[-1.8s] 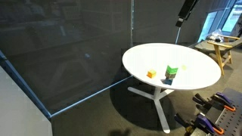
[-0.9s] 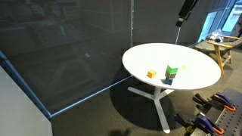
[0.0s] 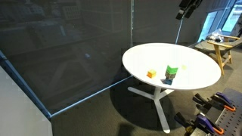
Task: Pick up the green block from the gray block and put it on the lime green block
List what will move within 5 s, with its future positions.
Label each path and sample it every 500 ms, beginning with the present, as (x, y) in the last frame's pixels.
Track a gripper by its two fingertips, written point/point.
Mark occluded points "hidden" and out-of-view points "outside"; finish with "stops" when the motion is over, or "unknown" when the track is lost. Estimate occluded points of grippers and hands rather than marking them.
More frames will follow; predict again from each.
gripper: (187, 19)/(178, 20) (188, 19)/(177, 18) (185, 23)/(173, 23) (184, 30)/(171, 29) (182, 36)/(169, 36) (181, 37)/(168, 36) (181, 37)/(168, 36) (182, 40)/(168, 40) (184, 45)/(171, 45) (185, 47)/(172, 48) (183, 51)/(171, 52)

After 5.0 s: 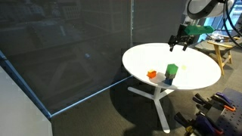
green block: (172, 70) (172, 70) (172, 70) (172, 70) (172, 70) (172, 70) (172, 70) (173, 69) (174, 66) (176, 63) (178, 59)
gripper: (183, 51)/(171, 52) (183, 56)/(171, 57) (181, 59)/(170, 60) (180, 61)/(169, 63) (180, 64)/(169, 65) (180, 66)/(169, 67) (180, 66)/(169, 68) (177, 68)/(170, 69) (176, 68)/(170, 69) (176, 63)/(170, 64) (181, 61)/(175, 62)

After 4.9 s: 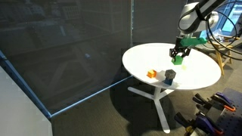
green block: (177, 60) (181, 58) (184, 57) (187, 55) (191, 55) (192, 56) (191, 57) (191, 58) (190, 59) stops
gripper: (180, 61)/(174, 62) (185, 60)/(179, 60) (188, 59)/(182, 59) (190, 57)/(184, 57) (194, 57)/(187, 56) (195, 57)/(189, 57) (194, 59)/(188, 58) (194, 59)/(188, 58) (193, 60)/(187, 59) stops

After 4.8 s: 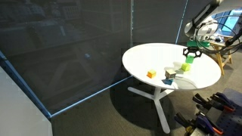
gripper: (193, 61)/(187, 60) (193, 61)/(187, 60) (193, 61)/(187, 61) (192, 61)/(187, 61) (192, 63)/(187, 62) (194, 63)/(186, 62) (196, 62)/(184, 61) (196, 62)/(185, 61) (196, 59)/(184, 57) (196, 54)/(184, 54) (195, 53)/(184, 54)

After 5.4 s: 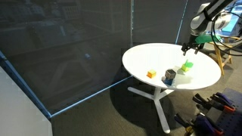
gripper: (195, 54)/(184, 56) (196, 54)/(186, 55) (198, 54)/(187, 54) (198, 54)/(187, 54) (197, 53)/(187, 54) (197, 51)/(187, 52) (196, 48)/(186, 49) (193, 45)/(184, 46) (189, 44)/(180, 45) (187, 43)/(178, 45) (189, 40)/(181, 43)

